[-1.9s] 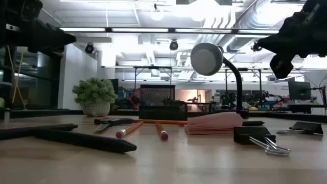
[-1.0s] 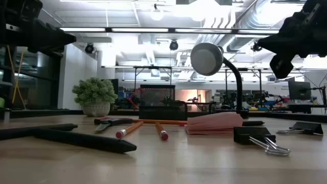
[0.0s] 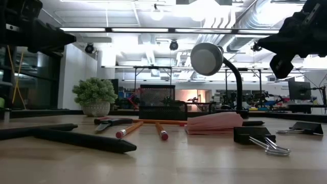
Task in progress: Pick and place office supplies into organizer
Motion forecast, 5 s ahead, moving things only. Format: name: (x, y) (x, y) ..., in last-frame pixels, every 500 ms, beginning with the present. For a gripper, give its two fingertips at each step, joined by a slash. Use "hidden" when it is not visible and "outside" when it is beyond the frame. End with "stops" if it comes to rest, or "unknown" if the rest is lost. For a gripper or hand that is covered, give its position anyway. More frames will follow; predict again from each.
robot's left gripper: (75, 39)/(75, 39) (75, 39)/(75, 39) (76, 39)/(76, 39) (76, 39)/(76, 39) (82, 23)/(81, 23) (82, 3)/(81, 2) outside (84, 16)/(83, 15) outside (123, 10)/(123, 10) (107, 40)/(106, 40)
robot's right gripper: (258, 45)/(258, 46) (258, 45)/(258, 46) (258, 45)/(258, 45) (258, 45)/(258, 46) (256, 25)/(256, 26) (240, 10)/(239, 11) (228, 8)/(228, 9) (250, 49)/(250, 50) (268, 60)/(267, 60) (259, 68)/(258, 68) (237, 72)/(230, 75)

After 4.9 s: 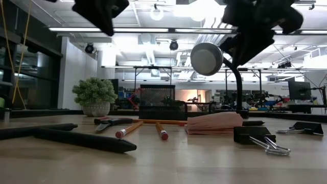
black pen: (238, 123) (238, 123) (238, 123) (238, 123) (238, 123) (238, 123) (237, 123) (224, 112) (174, 72) (156, 68) (148, 76)
robot's left gripper: (111, 36)/(111, 36) (90, 58)/(89, 58) (83, 63)/(82, 63) (73, 52)/(72, 52) (75, 48)/(74, 48) (75, 48)/(75, 47) (77, 48)/(76, 48) (77, 48)/(76, 48) (72, 51)/(71, 51) stops
robot's right gripper: (237, 67)/(232, 69) (235, 94)/(228, 95) (223, 111)/(216, 111) (225, 115)/(218, 114) (226, 115)/(219, 115) (228, 125)/(221, 124) (223, 127)/(222, 127) (209, 113)/(208, 113) (160, 66)/(159, 66) (143, 58)/(144, 59) (140, 62)/(142, 63)

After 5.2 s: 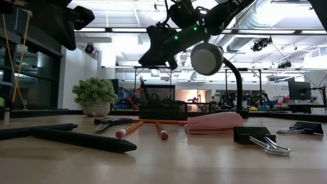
black pen: (149, 97) (156, 101) stops
robot's left gripper: (75, 50)/(74, 50) (75, 50)/(74, 50) (75, 46)/(74, 46) (79, 36)/(78, 35) (69, 29)/(68, 29) (46, 21)/(45, 20) outside (36, 15)/(34, 14) (66, 81)/(65, 81) (77, 82)/(78, 82) (66, 89)/(66, 89)
robot's right gripper: (139, 61)/(141, 64) (139, 51)/(141, 54) (163, 51)/(162, 54) (177, 41)/(175, 45) (178, 28)/(177, 34) (154, 28)/(156, 36) (128, 26)/(133, 34) (209, 58)/(212, 62) (226, 55)/(225, 56) (253, 48)/(250, 53) (245, 43)/(241, 47)

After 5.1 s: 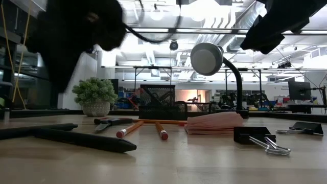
black pen: (30, 131) (30, 131) (30, 131) (25, 131) (17, 131) (9, 130) (6, 130) stops
robot's left gripper: (66, 96)/(66, 96) (89, 101)/(90, 101) (66, 107)/(67, 107) (62, 111)/(73, 112) (72, 117)/(80, 119) (65, 125)/(75, 128) (41, 107)/(48, 112) (41, 107)/(46, 111) (35, 104)/(41, 107) (23, 117)/(32, 117) (13, 114)/(25, 116)
robot's right gripper: (244, 42)/(241, 46) (242, 39)/(239, 44) (239, 40)/(237, 45) (239, 40)/(236, 45) (238, 38)/(235, 43) (237, 36)/(234, 41) (237, 37)/(235, 42) (237, 36)/(235, 41) (237, 36)/(235, 41) stops

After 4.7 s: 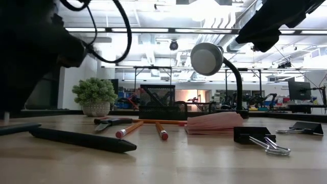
black pen: (6, 130) (6, 130) (6, 130) (6, 130) (6, 130) (6, 130) (6, 130) (6, 130) (6, 130) (12, 124) (20, 118)
robot's left gripper: (5, 112)/(16, 114) (7, 122)/(20, 124) (10, 123)/(26, 124) (25, 122)/(40, 123) (35, 123)/(47, 123) (31, 123)/(46, 123) (24, 122)/(40, 123) (26, 131)/(42, 131) (28, 131)/(40, 131) (40, 130)/(43, 130) (45, 128)/(47, 128)

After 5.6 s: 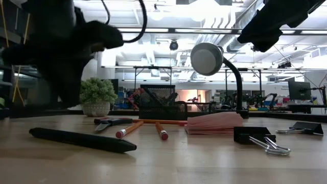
black pen: (30, 109) (70, 96) (111, 82) (152, 68) (160, 75) (168, 81) (167, 88) (165, 95) (163, 97) stops
robot's left gripper: (76, 103)/(76, 103) (116, 64)/(117, 64) (152, 50)/(152, 50) (158, 52)/(158, 52) (171, 63)/(172, 63) (175, 62)/(176, 62) (176, 63)/(179, 63) (179, 61)/(183, 61) (187, 26)/(188, 25) (124, 31)/(123, 29) (69, 41)/(67, 39)
robot's right gripper: (241, 33)/(238, 39) (238, 31)/(235, 37) (234, 21)/(231, 29) (231, 13)/(228, 21) (223, 19)/(221, 26) (222, 17)/(220, 25) (220, 13)/(218, 21) (219, 13)/(217, 21) (217, 15)/(215, 23) (217, 16)/(216, 23) (218, 11)/(217, 20)

